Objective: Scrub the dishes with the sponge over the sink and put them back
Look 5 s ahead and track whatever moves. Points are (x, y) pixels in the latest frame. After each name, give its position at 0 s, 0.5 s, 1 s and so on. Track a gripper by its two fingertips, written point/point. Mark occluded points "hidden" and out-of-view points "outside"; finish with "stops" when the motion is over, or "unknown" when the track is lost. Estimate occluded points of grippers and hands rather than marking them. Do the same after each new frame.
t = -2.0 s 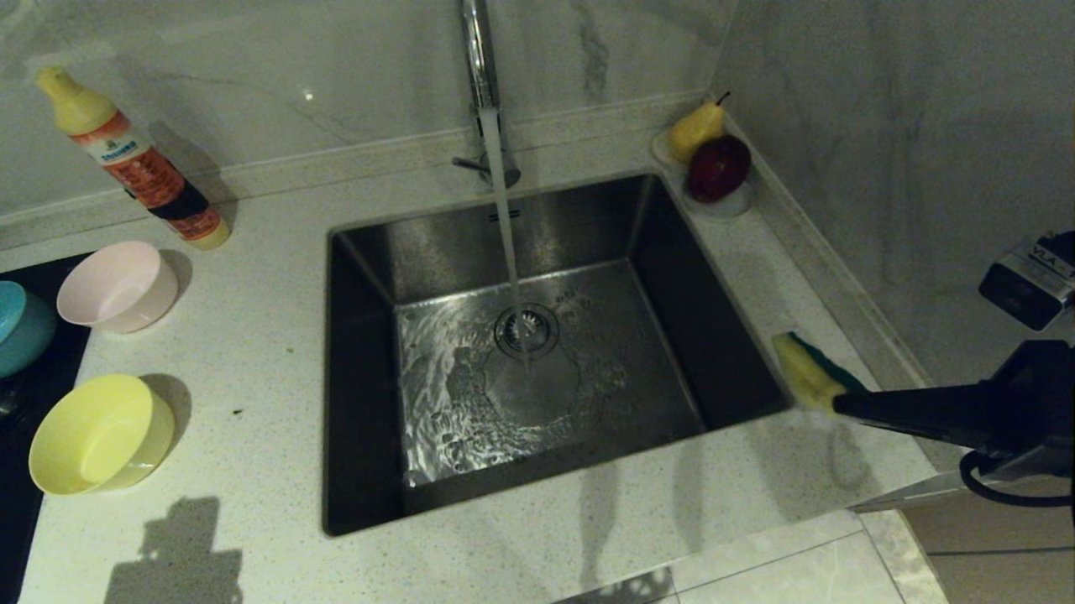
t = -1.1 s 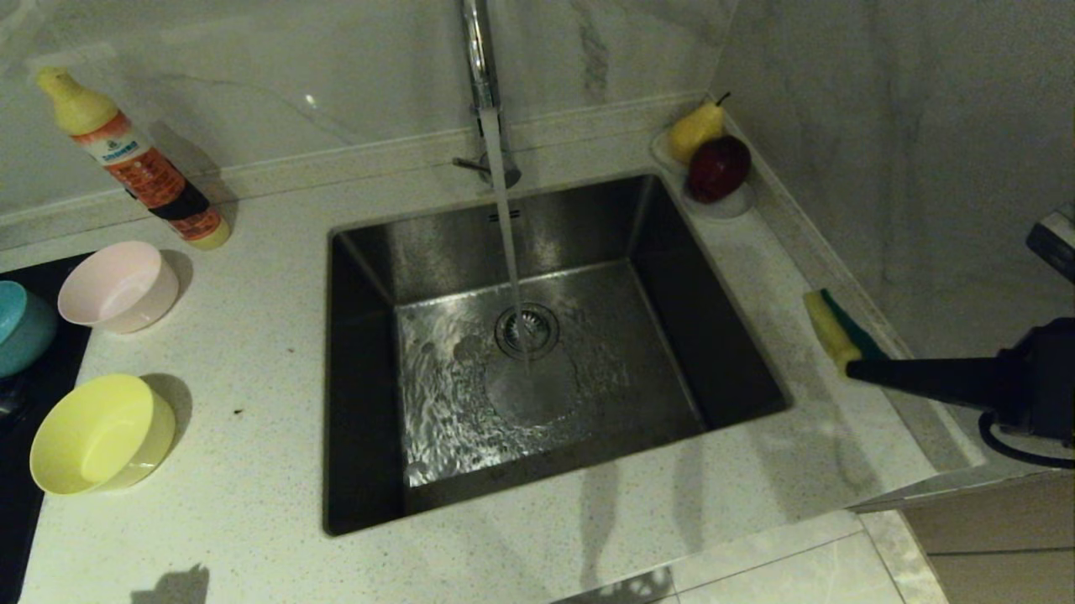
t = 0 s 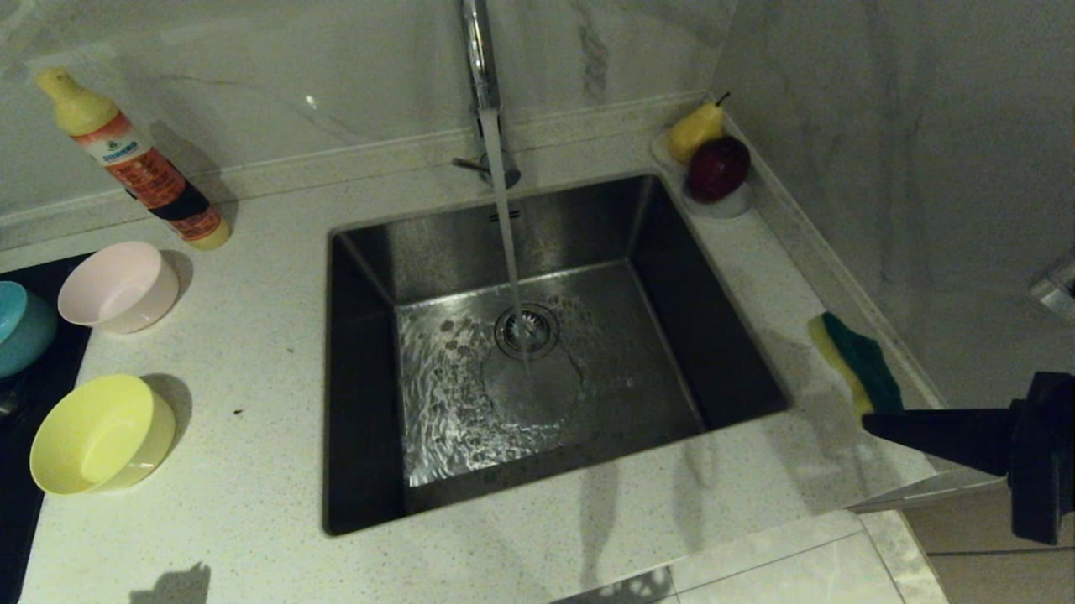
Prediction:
yellow and green sponge: (855, 367) (862, 389) (870, 411) (876, 431) (857, 421) (839, 412) (829, 401) (823, 381) (820, 366) (817, 359) (815, 354)
robot's right gripper: (868, 425)/(869, 424) (889, 457)/(891, 455) (923, 493)/(925, 491) (884, 490)/(885, 489) (859, 479)/(860, 478) (851, 464)/(852, 463) (835, 454)/(836, 453) (829, 432)/(831, 431) (825, 410)/(826, 409) (818, 396)/(820, 395) (816, 398)/(818, 397)

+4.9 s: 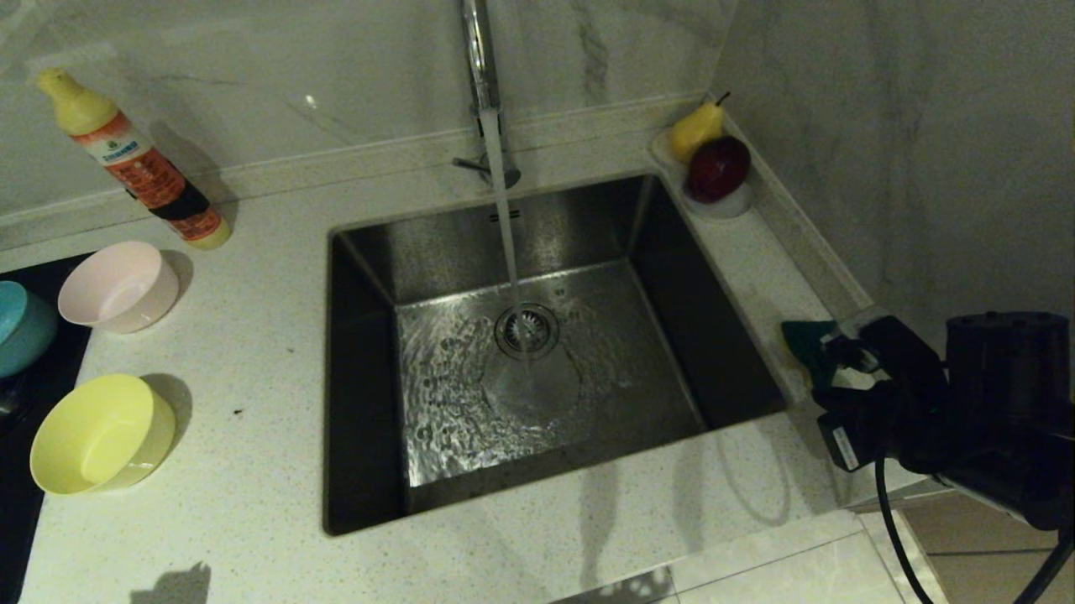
robot's right gripper: (816, 398)/(818, 398) (817, 398)/(819, 398) (814, 401)/(829, 394) (798, 409)/(853, 380) (790, 404)/(861, 370) (780, 419)/(857, 381) (767, 419)/(846, 386) (778, 393)/(866, 365) (760, 416)/(846, 384) (765, 377)/(856, 345) (828, 353)/(850, 342)

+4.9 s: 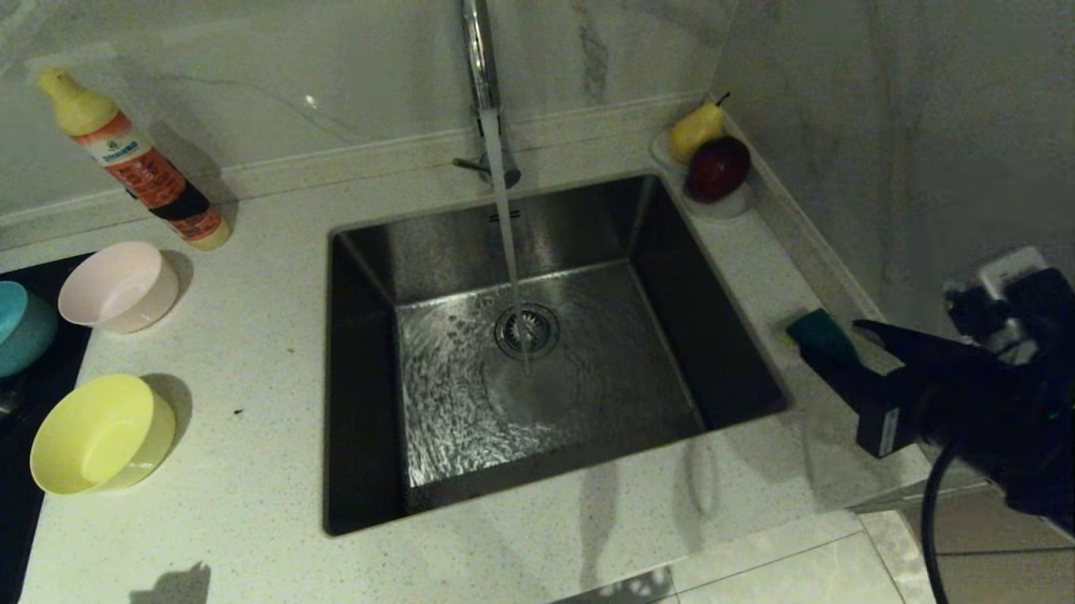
robot's left gripper: outside outside outside outside outside outside outside outside outside outside (298, 248)/(299, 247)
robot's right gripper: (801, 353)/(851, 332) (911, 435)/(913, 433) outside outside outside stops

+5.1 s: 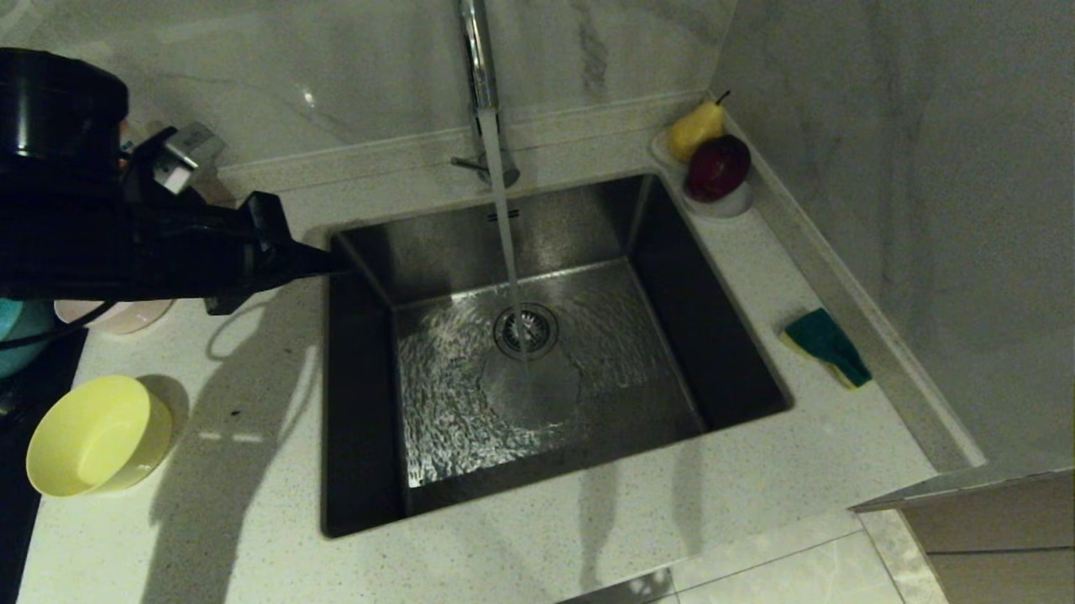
robot's left gripper: (340, 264)/(340, 264) (396, 256)/(397, 256) (428, 244)/(429, 243) (441, 226)/(441, 225) (439, 208)/(440, 207) (442, 199)/(443, 198) (445, 192)/(446, 191) (451, 183)/(451, 182) (454, 174)/(455, 173) (453, 160)/(453, 160) (452, 149)/(452, 149)

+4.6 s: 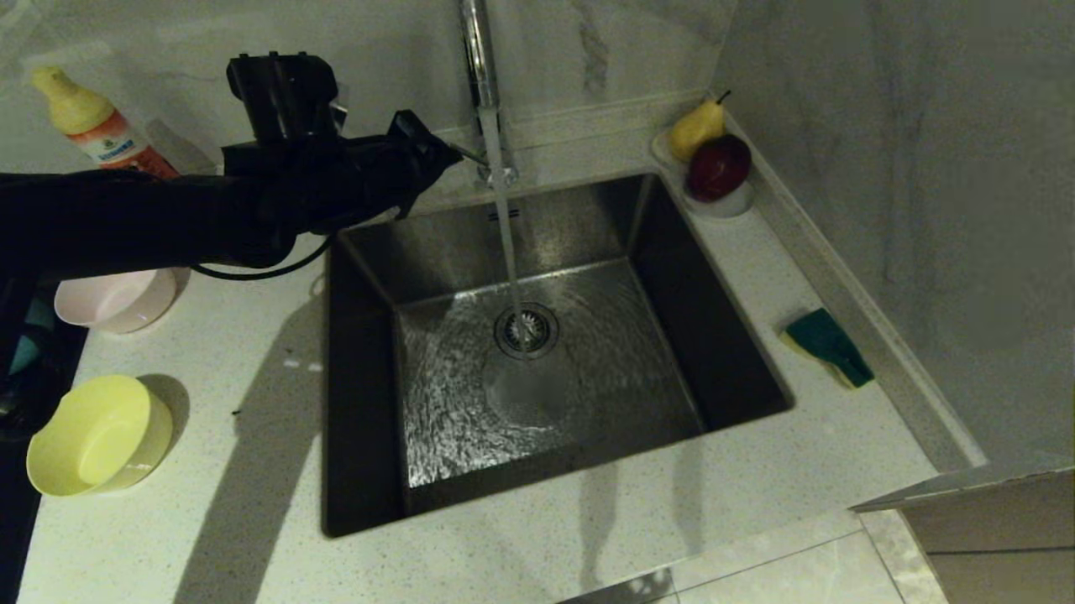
robot's left gripper: (453, 156)/(453, 155) (451, 149)/(451, 148) (439, 149)/(439, 148) (398, 176)/(399, 175) (210, 215)/(211, 215) outside outside outside outside outside outside

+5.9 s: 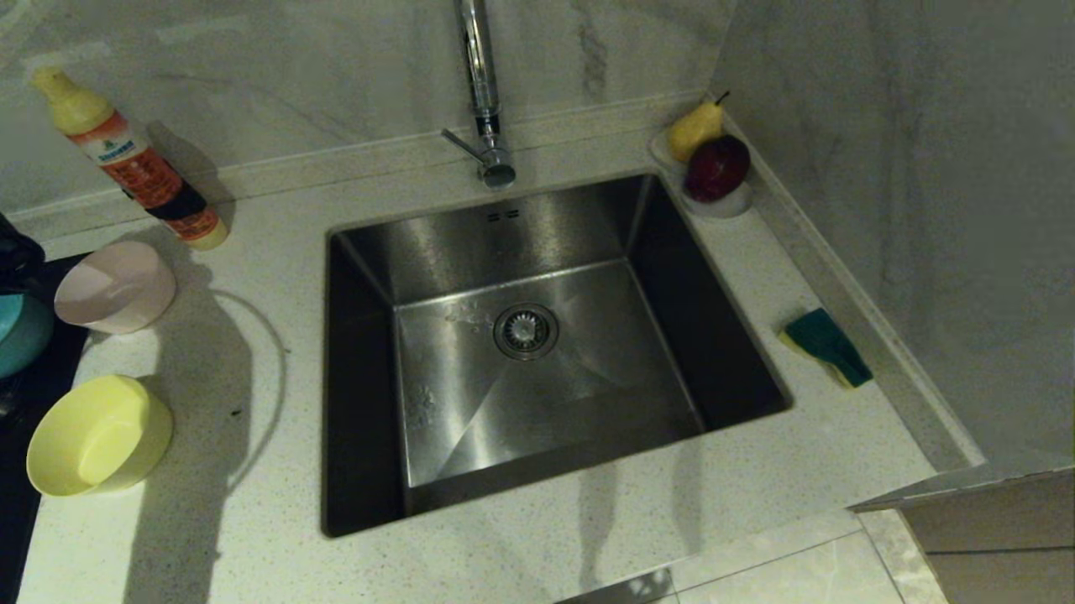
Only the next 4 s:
pink bowl: (118, 287) (118, 287) (118, 287) (118, 287) (118, 287) (118, 287) (118, 287) (128, 275) (113, 247)
robot's left gripper: (22, 286)/(23, 285) (26, 314)/(76, 275) (57, 340)/(114, 279) (61, 335)/(117, 264) (76, 348)/(129, 277) (81, 354)/(134, 282) (93, 347)/(131, 296) (111, 317)/(111, 316) (84, 289)/(85, 287)

